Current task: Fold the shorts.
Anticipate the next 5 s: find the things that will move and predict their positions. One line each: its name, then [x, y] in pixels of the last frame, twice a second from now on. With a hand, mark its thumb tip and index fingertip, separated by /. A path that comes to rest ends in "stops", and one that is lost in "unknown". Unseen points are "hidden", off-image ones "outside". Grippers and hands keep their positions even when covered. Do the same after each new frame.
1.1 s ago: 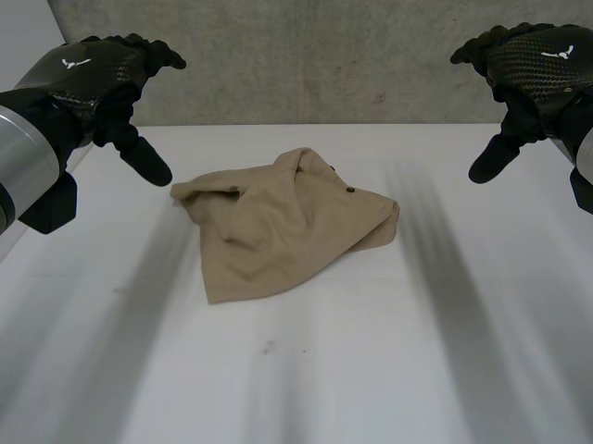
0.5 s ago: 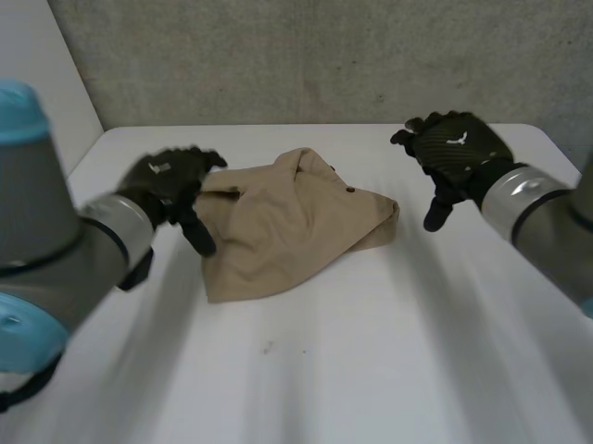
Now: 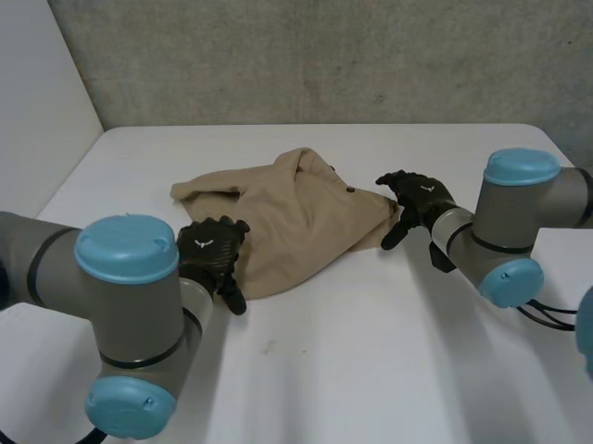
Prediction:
khaki shorts: [283, 222] [282, 214] [293, 191] [307, 193] [278, 259] [283, 260] [289, 260] [292, 261] [293, 261] [293, 260] [318, 277]
left robot hand: [240, 310]/[247, 228] [241, 314]/[247, 240] [226, 274]/[225, 227] [160, 124]/[156, 93] [142, 98]/[139, 61] [157, 166]/[161, 114] [172, 234]/[184, 166] [183, 314]/[201, 239] [187, 388]/[208, 323] [192, 367]/[204, 336] [177, 358]/[188, 335]
right robot hand: [385, 246]/[378, 182] [382, 191]/[375, 163] [380, 124]/[373, 91] [446, 104]/[431, 66] [466, 132]/[444, 92] [454, 198]/[428, 150] [441, 263]/[412, 208] [428, 311]/[398, 256] [417, 325]/[391, 282] [420, 302]/[406, 280] [471, 314]/[454, 292]

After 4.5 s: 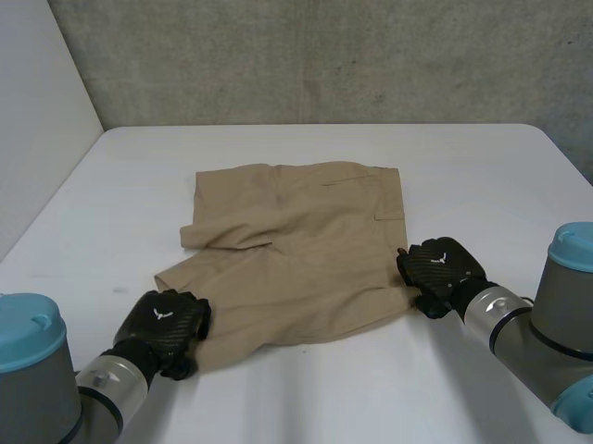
khaki shorts: [293, 260] [318, 277] [330, 281] [323, 267] [321, 265] [321, 265] [318, 265] [357, 271] [359, 273] [321, 280] [311, 293]
left robot hand: [192, 367]/[204, 336] [177, 358]/[188, 335] [180, 321]/[190, 303] [209, 243]/[218, 223] [236, 228]/[252, 176] [222, 230]/[245, 154] [219, 287]/[235, 205] [216, 286]/[232, 204] [209, 277]/[224, 194] [210, 255]/[223, 166] [225, 240]/[238, 148]
right robot hand: [420, 302]/[406, 280] [471, 314]/[454, 292] [493, 300]/[476, 278] [470, 249]/[456, 223] [463, 230]/[447, 184] [451, 264]/[432, 199] [451, 317]/[430, 263] [508, 285]/[493, 253] [438, 277]/[417, 255] [297, 273]/[264, 220] [320, 242]/[290, 152]

